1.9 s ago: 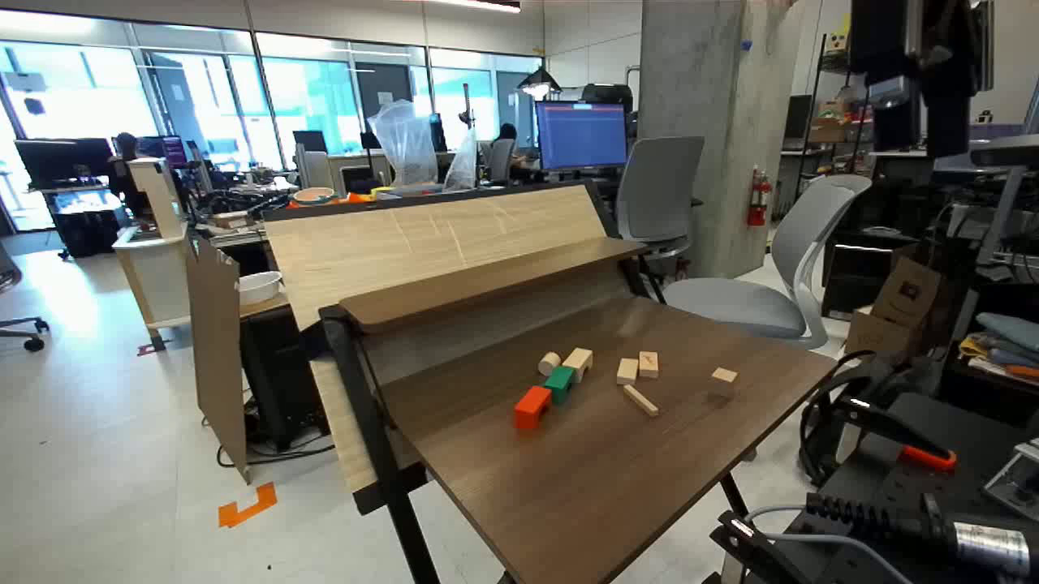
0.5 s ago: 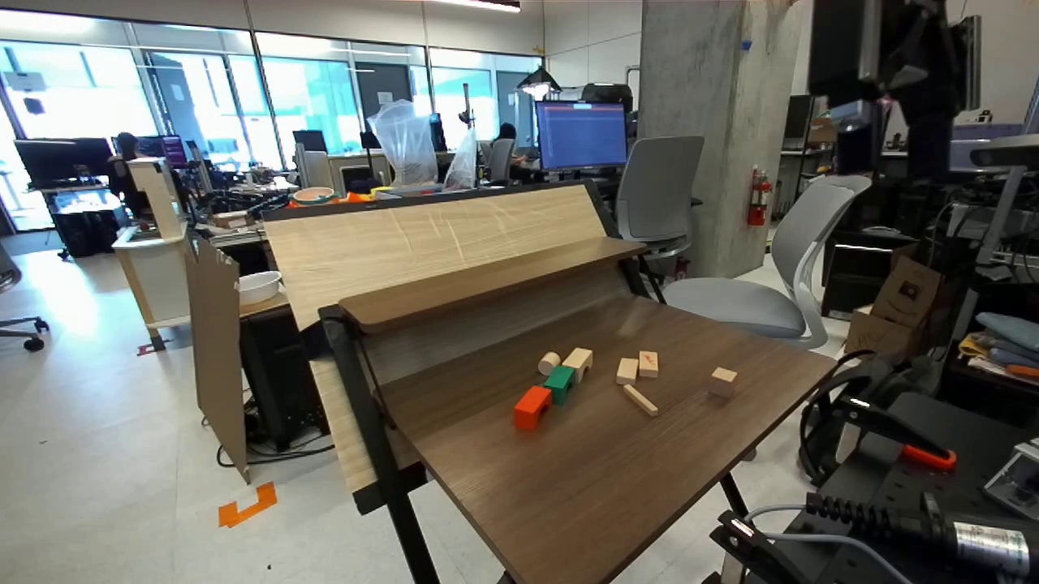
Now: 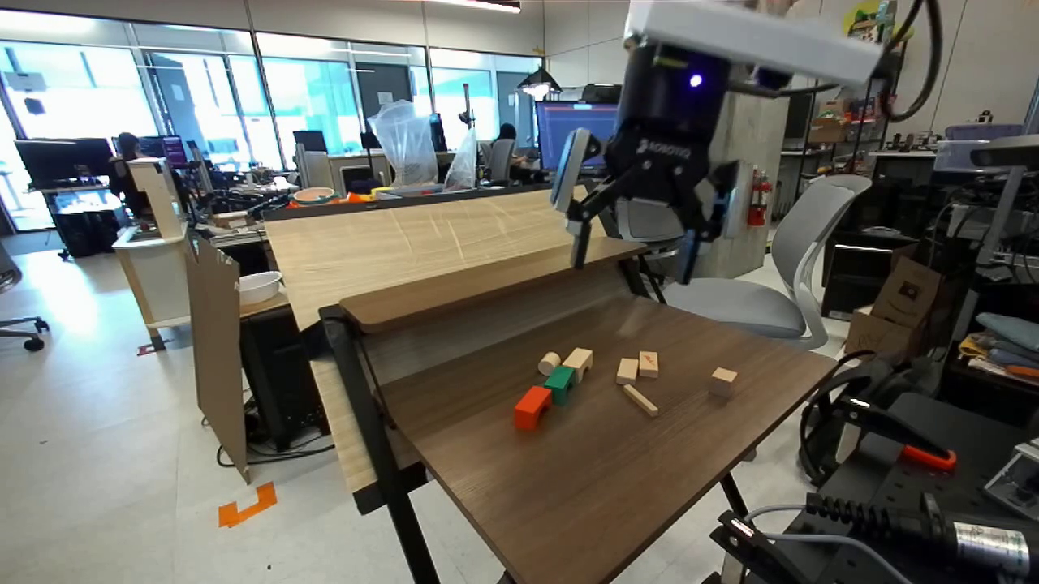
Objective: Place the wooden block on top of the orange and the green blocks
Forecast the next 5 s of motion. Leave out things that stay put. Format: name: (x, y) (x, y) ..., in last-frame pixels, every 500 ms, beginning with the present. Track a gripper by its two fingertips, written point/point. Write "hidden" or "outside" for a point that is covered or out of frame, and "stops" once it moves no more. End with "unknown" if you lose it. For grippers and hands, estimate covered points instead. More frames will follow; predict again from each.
gripper: (676, 280)/(582, 267) (605, 318)/(540, 301) (622, 343)/(569, 331) (633, 348)/(581, 340) (643, 351)/(591, 343) (654, 358)/(601, 351) (651, 357)/(598, 351) (650, 357)/(598, 350) (646, 358)/(594, 350) (654, 364)/(600, 358) (658, 371)/(604, 367)

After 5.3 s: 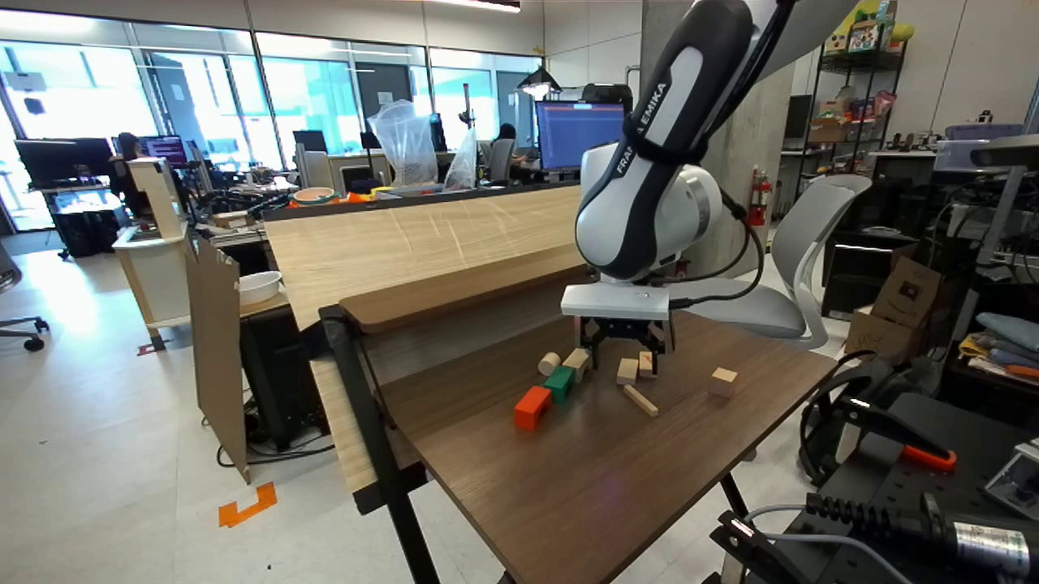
plain rectangular wooden block: (627, 371) (627, 371) (620, 367) (608, 363) (580, 361) (556, 365) (551, 372) (553, 381) stops
gripper: (653, 369)/(599, 365) (642, 372)/(599, 367) (626, 372)/(608, 370) (624, 364)/(605, 361) (593, 363)/(574, 360) (569, 369)/(550, 365) (563, 375)/(543, 370) (566, 386)/(547, 381) (566, 387)/(547, 382) (563, 387)/(544, 381) (557, 385)/(538, 379)

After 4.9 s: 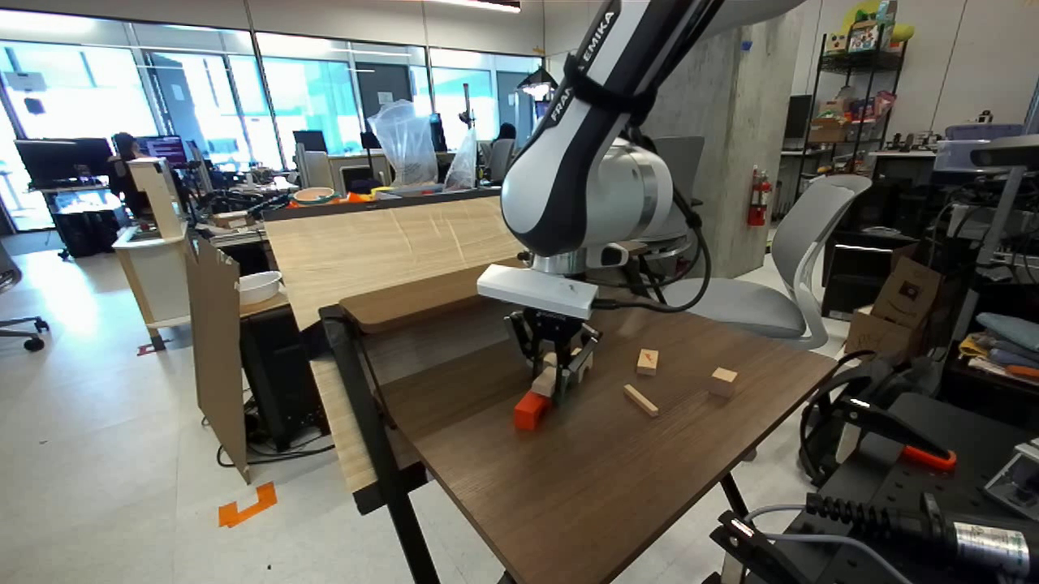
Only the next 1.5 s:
gripper: (558, 385)/(540, 380) (566, 387)/(530, 377) (582, 366)/(528, 352) (635, 341)/(585, 328)

